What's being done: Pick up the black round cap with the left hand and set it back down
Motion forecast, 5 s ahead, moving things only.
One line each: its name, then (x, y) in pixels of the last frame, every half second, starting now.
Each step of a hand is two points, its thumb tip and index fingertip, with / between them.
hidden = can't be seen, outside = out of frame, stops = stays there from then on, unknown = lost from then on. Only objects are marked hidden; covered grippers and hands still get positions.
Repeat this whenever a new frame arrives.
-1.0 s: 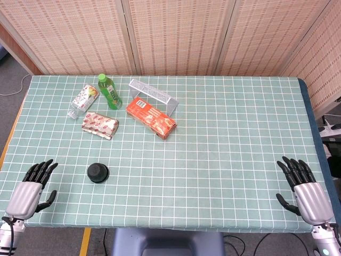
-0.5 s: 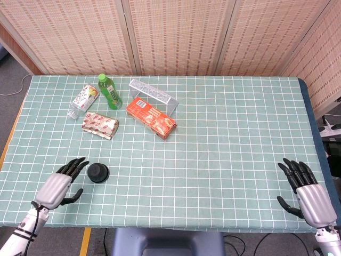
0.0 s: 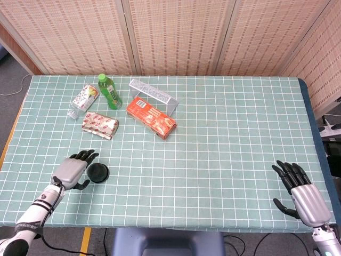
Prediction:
black round cap: (97, 172) (97, 172) (97, 172) (97, 172) (95, 174) (92, 177) (91, 178) (94, 176) (104, 167) (113, 158) (98, 157)
black round base with dice: (99, 173) (99, 173) (99, 173) (99, 173) (96, 175) (93, 178) (93, 180) (95, 178) (107, 168) (118, 158) (100, 159)
left robot hand: (88, 181)/(99, 154) (96, 183)/(107, 158) (97, 185)/(107, 161) (96, 185)/(107, 162) (95, 186)/(105, 164) (94, 188)/(103, 168) (94, 190)/(103, 170) (96, 188)/(105, 168) (105, 179)/(114, 158) (112, 170)/(123, 147) (97, 169)/(107, 147)

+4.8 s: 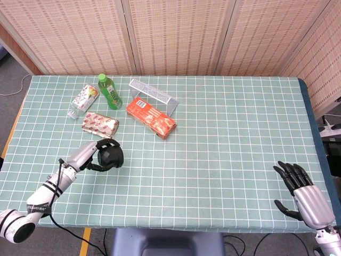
black round cap: (110, 156) (79, 159) (76, 161) (103, 163) (105, 167) (99, 171) (99, 169) (99, 169) (99, 169) (102, 166) (91, 160)
black round base with dice: (115, 157) (79, 160) (75, 163) (105, 164) (107, 168) (101, 172) (100, 169) (100, 169) (100, 169) (103, 166) (104, 166)
left robot hand: (109, 168)/(119, 146) (80, 170)/(89, 148) (78, 172)/(87, 151) (104, 174)/(114, 154) (106, 177)/(115, 158) (100, 181)/(110, 162) (98, 180)/(113, 156) (97, 180)/(112, 155) (94, 179)/(108, 156) (97, 178)/(109, 157) (87, 172)/(97, 151)

